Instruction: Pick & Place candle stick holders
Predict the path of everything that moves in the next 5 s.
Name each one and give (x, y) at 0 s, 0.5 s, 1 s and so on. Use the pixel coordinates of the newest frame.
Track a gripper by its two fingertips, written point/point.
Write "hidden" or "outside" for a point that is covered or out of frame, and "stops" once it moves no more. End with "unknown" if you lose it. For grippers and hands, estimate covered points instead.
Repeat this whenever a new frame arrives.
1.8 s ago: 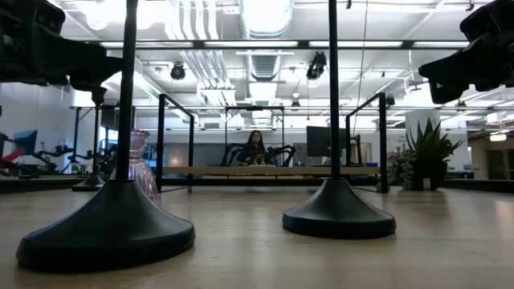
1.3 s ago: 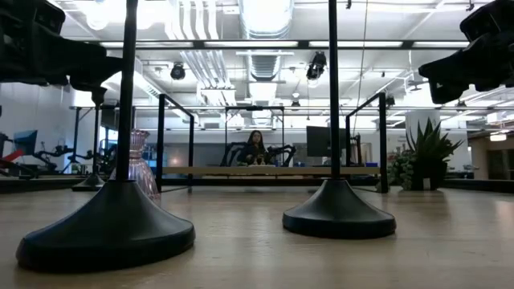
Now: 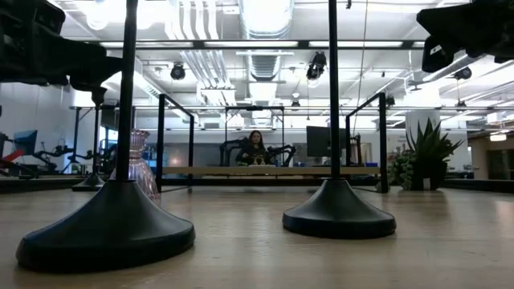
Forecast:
tall black candlestick holder: (337, 120) (337, 120) (337, 120) (337, 120) (337, 120) (337, 120) (337, 120) (340, 93) (318, 67) (283, 67) (273, 81)
robot's right gripper: (417, 18)/(417, 18) (387, 4)/(387, 4) (393, 12)/(393, 12) (373, 43)/(373, 44) (368, 21)/(346, 42) outside/(334, 18) outside/(323, 1) outside outside (280, 28)/(280, 29) (259, 63)/(259, 63)

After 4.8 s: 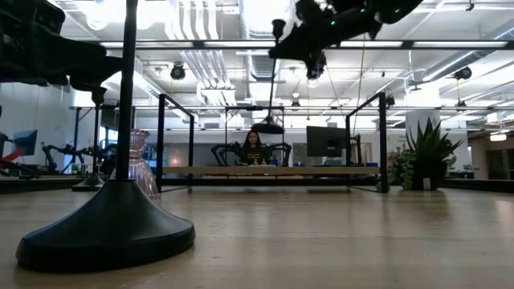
tall black candlestick holder: (272, 77) (274, 86) (275, 95) (276, 104) (276, 111) stops
robot's right gripper: (268, 56)/(268, 56) (260, 69)/(260, 69) (268, 77)/(268, 77) (270, 83)/(270, 83) (271, 89)/(271, 89) (269, 89)/(269, 89) (266, 96)/(266, 96) (266, 96)/(268, 101) (291, 104)/(292, 109) (315, 81)/(311, 89) (312, 18)/(300, 36)

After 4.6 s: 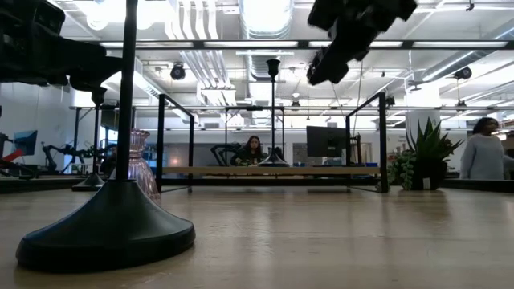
short black candlestick holder: (117, 138) (117, 138) (117, 138) (135, 124) (246, 71) (316, 52) (311, 78) (297, 107) (294, 118) (295, 123) (295, 124)
robot's right gripper: (319, 72)/(314, 81) (305, 7)/(292, 27) outside/(200, 21) outside outside (318, 17)/(318, 17) (305, 68)/(305, 68) (289, 96)/(289, 96) (289, 107)/(289, 107) (290, 110)/(290, 110) (288, 114)/(288, 114)

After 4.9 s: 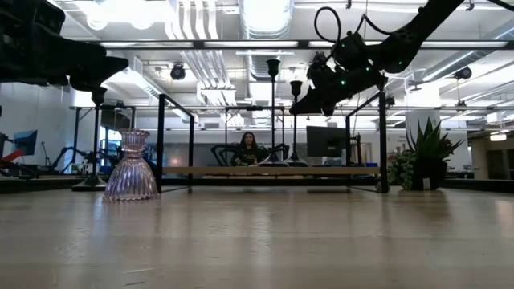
robot's left gripper: (125, 69)/(103, 59) (125, 69)/(103, 59) (125, 69)/(103, 59) (125, 69)/(103, 59) (125, 69)/(103, 59) (127, 60)/(106, 48) (126, 53)/(130, 43) (111, 64)/(115, 54) (122, 76)/(128, 60) (112, 108)/(128, 98) (83, 120)/(100, 116)
robot's right gripper: (289, 112)/(289, 112) (288, 116)/(289, 117) (290, 114)/(292, 118) (306, 108)/(308, 114) (330, 76)/(328, 87) (367, 35)/(357, 51) (382, 51)/(373, 65) (385, 68)/(379, 78) (379, 67)/(374, 74) (393, 68)/(387, 75) (397, 64)/(393, 70)

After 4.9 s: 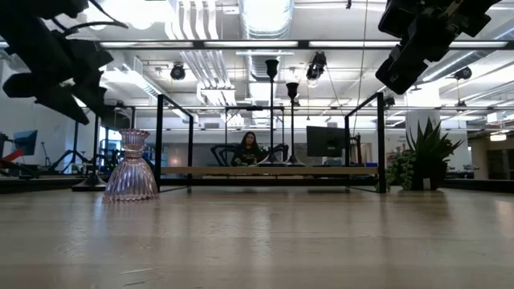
short black candlestick holder: (96, 139) (96, 139) (96, 139) (94, 139) (101, 120) (130, 28) (182, 42) (223, 69) (239, 97) (243, 112) (244, 116)
robot's left gripper: (89, 118)/(106, 113) (83, 121)/(102, 119) (89, 122)/(108, 120) (94, 124)/(101, 124) (109, 106)/(110, 106) (141, 7)/(142, 6) (198, 3)/(198, 2) (225, 60)/(226, 60) (239, 93)/(240, 92) (241, 107)/(242, 106) (239, 106)/(240, 106)
robot's right gripper: (397, 64)/(393, 70) (396, 63)/(391, 70) (390, 60)/(385, 65) (389, 60)/(385, 64) (387, 59)/(383, 63) (387, 60)/(383, 64) (383, 57)/(380, 61) (386, 59)/(382, 63) (386, 60)/(383, 63) (389, 65)/(385, 69) (390, 71)/(386, 75)

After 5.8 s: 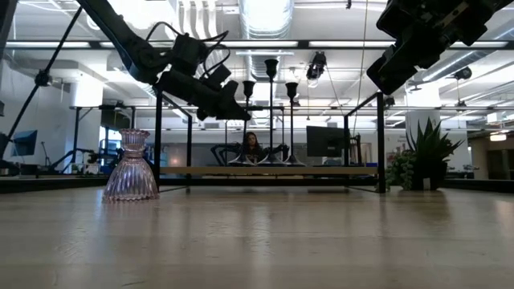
robot's left gripper: (246, 115)/(247, 115) (247, 115)/(247, 115) (247, 114)/(248, 114) (249, 115)/(249, 114) (248, 120)/(250, 119) (247, 122)/(250, 120) (244, 123)/(251, 119) (234, 107)/(240, 102) (207, 46)/(209, 35) (161, 24)/(160, 8) (138, 58)/(138, 42)
robot's right gripper: (386, 68)/(382, 72) (386, 68)/(382, 72) (386, 68)/(382, 72) (386, 68)/(382, 72) (386, 69)/(383, 73) (387, 69)/(383, 73) (387, 69)/(383, 73) (387, 69)/(383, 73) (387, 69)/(384, 73) (395, 46)/(395, 47) (494, 22)/(494, 22)

